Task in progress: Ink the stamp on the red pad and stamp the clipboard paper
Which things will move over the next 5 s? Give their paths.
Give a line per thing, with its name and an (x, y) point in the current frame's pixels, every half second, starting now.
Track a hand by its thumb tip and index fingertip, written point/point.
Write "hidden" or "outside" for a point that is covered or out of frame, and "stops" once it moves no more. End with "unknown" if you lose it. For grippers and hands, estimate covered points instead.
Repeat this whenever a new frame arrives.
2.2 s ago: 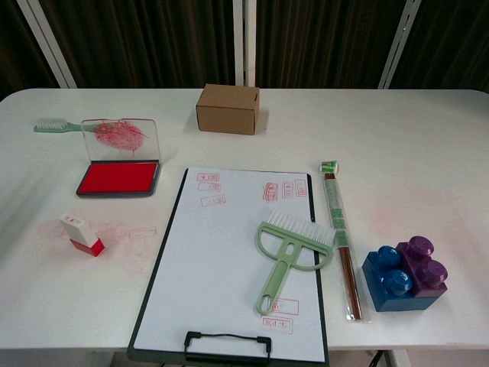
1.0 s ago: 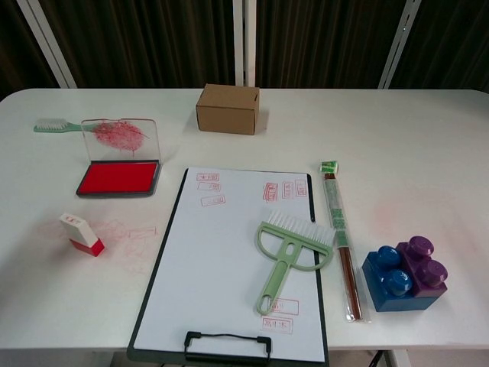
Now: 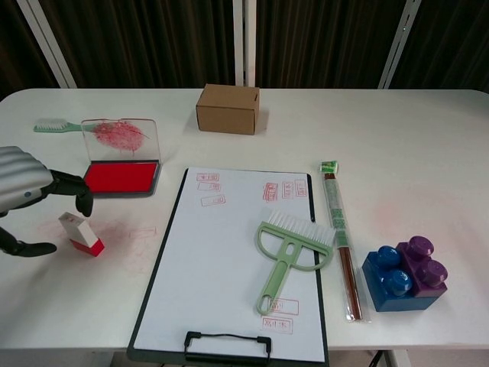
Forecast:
white and red stamp: (82, 235) (82, 235) (81, 235) (81, 232) (87, 209) (102, 165) (111, 163) (113, 164) (115, 163) (124, 159) (162, 166)
left robot hand: (55, 248)/(87, 214) (71, 239)/(89, 218) (73, 240)/(79, 225) (79, 236)/(76, 221) (84, 211)/(82, 195) (101, 165)/(99, 151) (112, 162)/(109, 148) (114, 165)/(112, 150) (116, 166)/(114, 151) (124, 160)/(123, 145) (161, 167)/(159, 150)

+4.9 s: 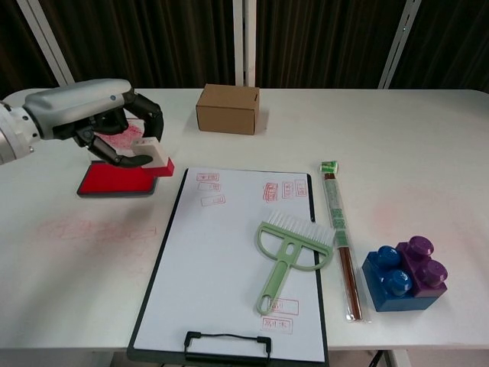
white and red stamp: (153, 158) (195, 194) (211, 201) (208, 203) (206, 203) (199, 193) (171, 165) (105, 195) (82, 217) (79, 223) (78, 223)
left robot hand: (151, 159)/(150, 142) (195, 195)/(194, 179) (212, 203)/(211, 187) (209, 205)/(209, 189) (205, 207)/(207, 190) (198, 197)/(203, 180) (170, 169)/(175, 152) (104, 200)/(109, 183) (80, 222)/(84, 205) (78, 227)/(82, 210) (76, 228)/(80, 210)

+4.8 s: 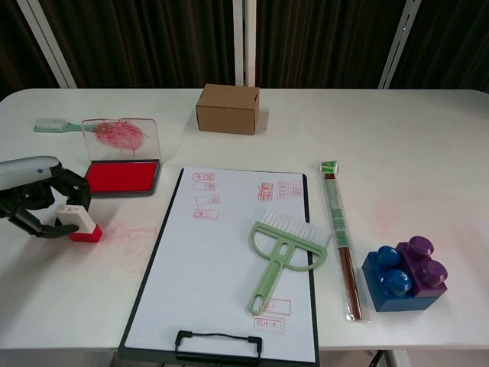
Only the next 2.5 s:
left robot hand: (78, 228)/(82, 210) (74, 227)/(78, 210) (74, 227)/(78, 210) (71, 230)/(78, 214) (28, 189)/(45, 163) (2, 164)/(25, 132)

